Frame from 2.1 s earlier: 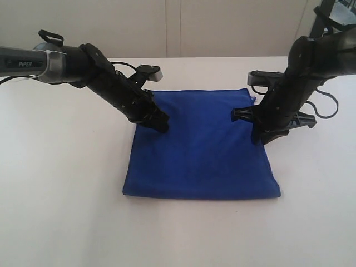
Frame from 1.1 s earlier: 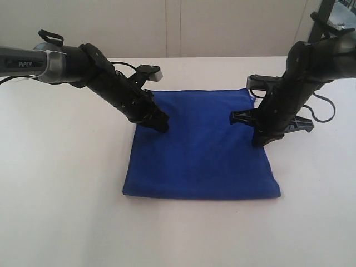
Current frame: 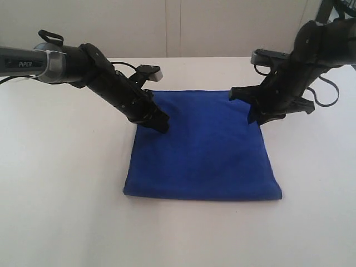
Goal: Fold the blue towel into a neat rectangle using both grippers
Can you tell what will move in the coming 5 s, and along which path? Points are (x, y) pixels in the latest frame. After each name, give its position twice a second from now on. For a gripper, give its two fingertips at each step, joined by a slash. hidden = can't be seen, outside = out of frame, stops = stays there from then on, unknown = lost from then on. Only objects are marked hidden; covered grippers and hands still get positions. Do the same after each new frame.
blue towel: (201, 146) (202, 147) (202, 147) (201, 147) (201, 147) (200, 147) (192, 147) stops
robot's left gripper: (165, 129)/(166, 130) (165, 129)/(166, 130) (165, 129)/(166, 130) (165, 127)/(166, 128) (166, 124)/(167, 125) (156, 131)/(157, 132) (145, 132)/(146, 132) (143, 119)/(144, 120) (134, 111)/(135, 112) (142, 161)/(143, 162) (135, 179)/(136, 180)
robot's right gripper: (249, 121)/(259, 123) (259, 131)/(261, 131) (269, 133)/(271, 133) (277, 135)/(279, 136) (282, 143)/(284, 144) (281, 140)/(283, 140) (280, 136)/(282, 136) (279, 131)/(281, 131) (280, 129)/(280, 129) (250, 159)/(250, 159) (247, 175)/(247, 175)

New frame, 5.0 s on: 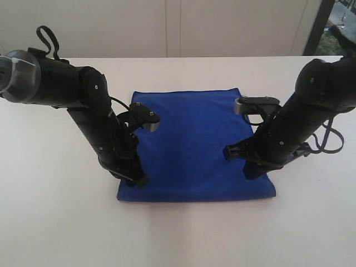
blue towel: (192, 147) (193, 147) (193, 148) (192, 148) (192, 148) (192, 149) (192, 152) (188, 156) (188, 142) (187, 130) (187, 130)
robot's left gripper: (135, 179)/(136, 180) (134, 185)/(135, 187) (134, 185)/(135, 186) (120, 167)/(120, 168) (130, 186)/(128, 206) (131, 195)/(128, 216) (132, 201)/(131, 203) (111, 203)/(110, 206) (134, 112)/(135, 115) (131, 97)/(131, 99) (133, 93)/(135, 99)
robot's right gripper: (247, 175)/(247, 175) (254, 189)/(254, 189) (256, 185)/(256, 185) (264, 151)/(264, 151) (262, 209)/(263, 189) (260, 213)/(261, 194) (260, 203)/(260, 202) (271, 200)/(271, 199) (247, 119)/(247, 118) (243, 104)/(243, 103) (235, 99)/(238, 96)

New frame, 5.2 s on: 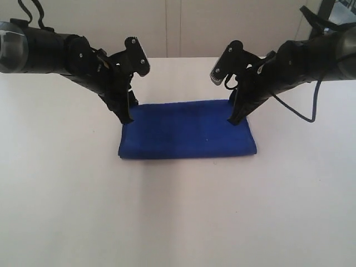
blue towel: (187, 131) (187, 131) (187, 131) (187, 131) (186, 131) (186, 132) (185, 132) (177, 136) (171, 138) (167, 139) (167, 139)
robot's left gripper: (127, 86)/(136, 105) (117, 96)/(127, 108) (120, 103)/(121, 103) (132, 135)/(133, 136) (129, 146)/(130, 147) (128, 147)/(129, 147) (126, 148)/(127, 148) (119, 151)/(120, 151) (106, 155)/(108, 155) (110, 140)/(112, 140) (58, 119)/(60, 119)
robot's right gripper: (232, 105)/(241, 90) (235, 104)/(241, 100) (250, 106)/(250, 106) (246, 135)/(247, 135) (246, 145)/(246, 145) (246, 147)/(246, 147) (247, 139)/(247, 139) (253, 118)/(253, 118) (253, 118)/(253, 118) (253, 111)/(253, 111) (291, 102)/(291, 102)

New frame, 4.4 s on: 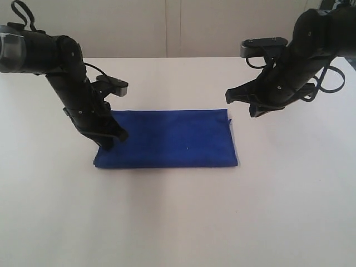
robot's left gripper: (108, 146)/(110, 147) (78, 119)/(80, 119) (6, 110)/(8, 110) outside outside stops
robot's right gripper: (252, 114)/(252, 114) (278, 100)/(278, 100) (335, 85)/(336, 85) outside outside outside outside outside outside outside outside

